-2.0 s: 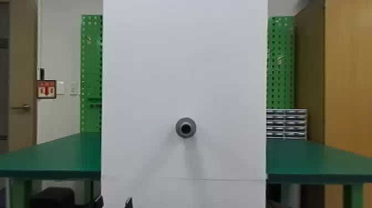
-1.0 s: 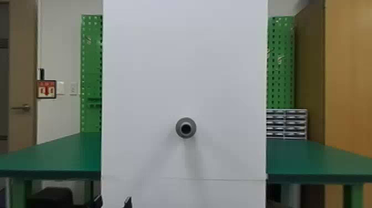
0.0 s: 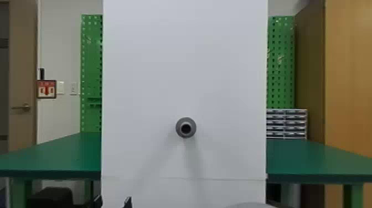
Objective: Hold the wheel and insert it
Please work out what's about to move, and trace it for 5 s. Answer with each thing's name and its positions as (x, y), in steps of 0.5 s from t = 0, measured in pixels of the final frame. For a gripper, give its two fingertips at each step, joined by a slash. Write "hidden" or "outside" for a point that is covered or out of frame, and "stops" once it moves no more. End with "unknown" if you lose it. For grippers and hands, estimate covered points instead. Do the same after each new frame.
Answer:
gray five-spoke wheel: (251, 207) (252, 207) (254, 205) (258, 186) (256, 159) (254, 144) (256, 138) (255, 134) (252, 134) (248, 135) (238, 136)
robot's left gripper: (112, 198)/(137, 199) (112, 198)/(137, 200) (113, 198)/(138, 200) (116, 198)/(141, 200) (121, 199)/(146, 201) (125, 199)/(150, 202) (127, 199)/(151, 202) (127, 199)/(151, 202) (127, 198)/(151, 201) stops
robot's right gripper: outside outside (306, 204)/(312, 204) (310, 183)/(316, 183) (307, 151)/(312, 151) (302, 134)/(307, 134) (305, 129)/(310, 129) (304, 129)/(309, 129) (304, 128)/(309, 129) (300, 128)/(306, 128) (287, 127)/(292, 127)

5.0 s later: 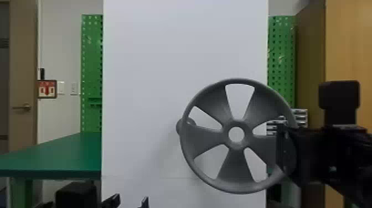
gray five-spoke wheel: (238, 136) (216, 137) (202, 135) (191, 134) (183, 131) stops
robot's right gripper: (287, 127)/(292, 127) (264, 127)/(268, 127) (251, 125)/(256, 124) (239, 124)/(243, 124) (234, 122)/(238, 122) (235, 121)/(239, 121) (236, 120)/(240, 120) (236, 121)/(240, 121) (236, 121)/(240, 121) (233, 123)/(238, 123) (230, 123)/(234, 123)

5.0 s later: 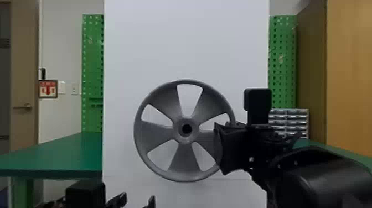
robot's right gripper: (230, 123)/(234, 123) (231, 120)/(234, 120) (231, 122)/(235, 122) (230, 121)/(234, 120) (230, 122)/(234, 122) (229, 122)/(233, 122) (234, 124)/(237, 124) (234, 123)/(237, 123) (233, 124)/(240, 124) (223, 126)/(249, 126) (220, 127)/(253, 127)

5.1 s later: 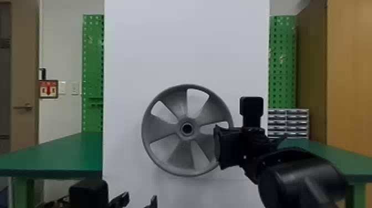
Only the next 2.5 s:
robot's left gripper: (138, 195)/(162, 199) (136, 197)/(160, 200) (133, 196)/(157, 199) (131, 194)/(155, 197) stops
robot's right gripper: (220, 127)/(252, 127) (208, 128)/(242, 127) (216, 156)/(253, 154) (233, 193)/(272, 193) outside outside

